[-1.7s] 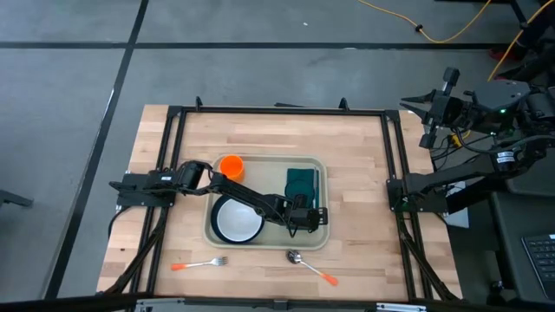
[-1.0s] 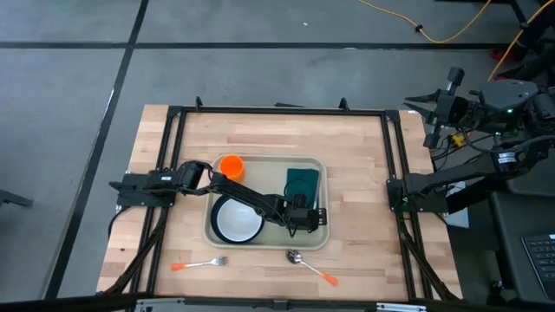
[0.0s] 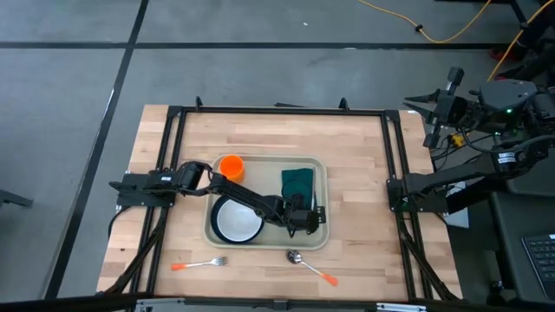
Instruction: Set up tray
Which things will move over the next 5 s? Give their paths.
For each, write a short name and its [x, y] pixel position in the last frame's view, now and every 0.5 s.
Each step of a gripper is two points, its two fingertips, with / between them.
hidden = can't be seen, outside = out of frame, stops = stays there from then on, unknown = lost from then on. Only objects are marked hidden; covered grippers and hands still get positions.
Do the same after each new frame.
robot's left gripper: [313, 216]/[313, 216] [314, 212]/[314, 212] [311, 218]/[311, 218] [310, 218]/[311, 218] [311, 219]/[313, 218] [303, 219]/[305, 219] [298, 188]/[301, 189] [283, 190]/[285, 191] [259, 206]/[261, 208] [258, 221]/[259, 223] [258, 223]/[259, 226]
robot's right gripper: [402, 104]/[404, 100] [402, 104]/[404, 100] [402, 103]/[404, 99] [402, 103]/[403, 99] [402, 103]/[403, 99] [402, 103]/[403, 99] [388, 133]/[388, 129] [357, 196]/[356, 193] [334, 254]/[333, 251] [314, 287]/[314, 285] [303, 278]/[306, 265]

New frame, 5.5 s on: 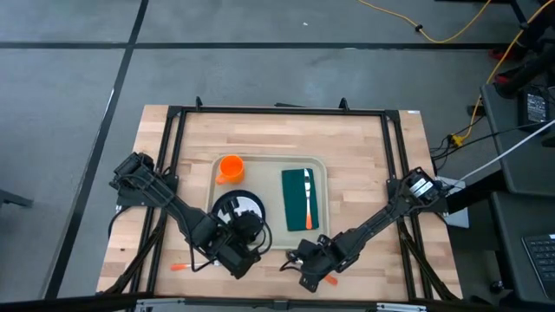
spoon with orange handle: [311, 268] [311, 268] [311, 268] [313, 263] [307, 265] [304, 229] [308, 184] [293, 189] stops
robot's left gripper: [257, 225]/[258, 227] [256, 227]/[257, 229] [256, 226]/[257, 229] [256, 226]/[257, 228] [255, 226]/[256, 228] [234, 196]/[235, 197] [217, 164]/[217, 166] [199, 147]/[199, 149] [174, 127]/[174, 129] stops
robot's right gripper: [303, 270]/[308, 260] [304, 267]/[309, 257] [305, 261]/[308, 254] [308, 258]/[309, 257] [301, 262]/[301, 262] [292, 230]/[292, 230] [316, 173]/[317, 173] [288, 180]/[288, 180] [292, 180]/[293, 180] [291, 184]/[291, 184] [295, 185]/[296, 185]

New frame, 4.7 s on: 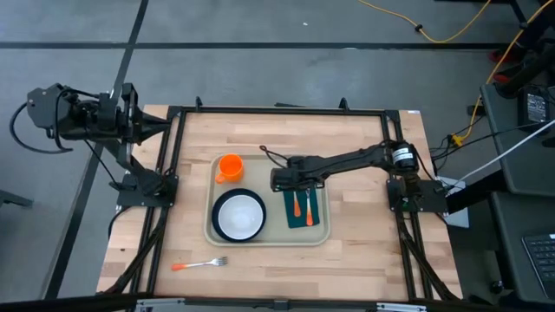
robot's left gripper: [173, 126]/[173, 128] [173, 127]/[173, 128] [173, 126]/[173, 129] [173, 126]/[173, 128] [173, 127]/[173, 129] [174, 152]/[173, 154] [197, 226]/[197, 228] [205, 265]/[206, 270] [194, 264]/[199, 277] [196, 258]/[201, 271] [199, 258]/[200, 262]
robot's right gripper: [293, 185]/[293, 184] [296, 188]/[296, 188] [296, 190]/[296, 190] [296, 191]/[296, 191] [293, 191]/[296, 191] [293, 166]/[297, 165] [313, 142]/[317, 139] [333, 137]/[335, 133] [336, 141]/[337, 137] [330, 148]/[331, 144] [330, 149]/[331, 145]

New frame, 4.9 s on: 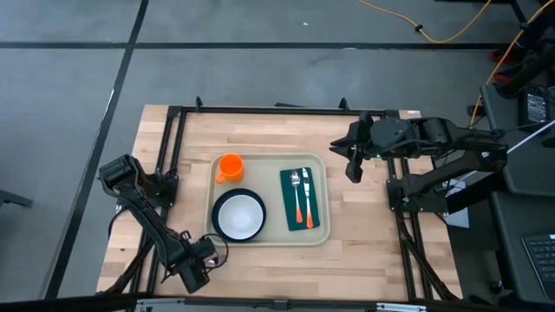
fork with orange handle: [199, 263] [200, 260] [231, 274] [257, 215] [272, 181] [287, 186] [295, 190] [296, 194] [294, 200] [290, 196] [290, 197]
robot's left gripper: [198, 257]/[201, 263] [202, 263]/[202, 263] [228, 285]/[228, 285] [254, 227]/[255, 227] [268, 178]/[268, 178] [288, 187]/[288, 187] [297, 193]/[297, 193] [299, 199]/[299, 199] [293, 202]/[293, 202] [290, 198]/[290, 198] [291, 197]/[291, 197]
robot's right gripper: [330, 148]/[331, 144] [330, 150]/[331, 146] [331, 151]/[332, 146] [331, 156]/[332, 151] [335, 154]/[336, 149] [352, 136]/[353, 131] [380, 123]/[381, 118] [388, 122]/[389, 116] stops

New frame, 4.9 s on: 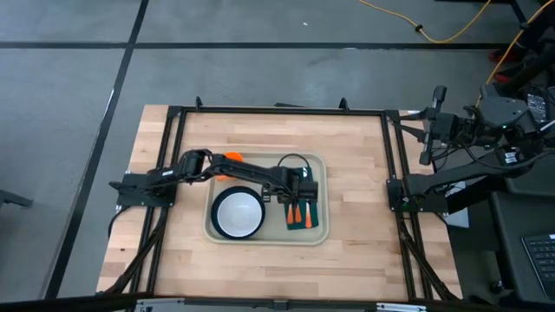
robot's left gripper: [291, 198]/[291, 198] [288, 198]/[288, 198] [291, 198]/[291, 198] [287, 200]/[287, 200] [290, 201]/[290, 201] [289, 200]/[290, 200] [288, 197]/[292, 197] [293, 197]/[301, 196] [318, 182]/[325, 185] [244, 106]/[247, 115] [177, 117]/[175, 125]
robot's right gripper: [391, 124]/[392, 119] [394, 124]/[395, 118] [395, 123]/[396, 118] [395, 124]/[396, 118] [395, 124]/[396, 119] [395, 125]/[396, 120] [395, 126]/[396, 121] [395, 126]/[396, 121] [400, 114]/[402, 109] [406, 101]/[409, 96] [409, 95]/[412, 91]

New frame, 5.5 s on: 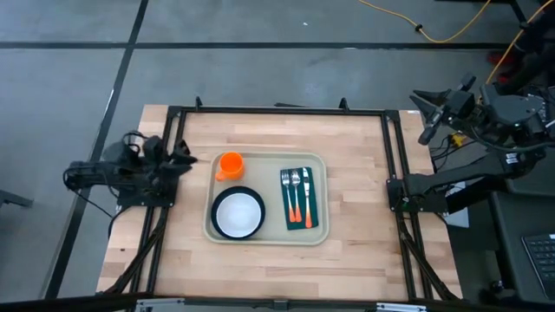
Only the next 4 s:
robot's left gripper: [198, 161]/[193, 167] [208, 175]/[203, 182] [221, 157]/[221, 164] stops
robot's right gripper: [409, 96]/[412, 91] [408, 97]/[411, 93] [408, 98]/[411, 94] [395, 134]/[395, 130] [364, 173]/[364, 169] [349, 180]/[348, 177] [349, 179]/[348, 176] [348, 167]/[349, 164] [348, 167]/[349, 164]

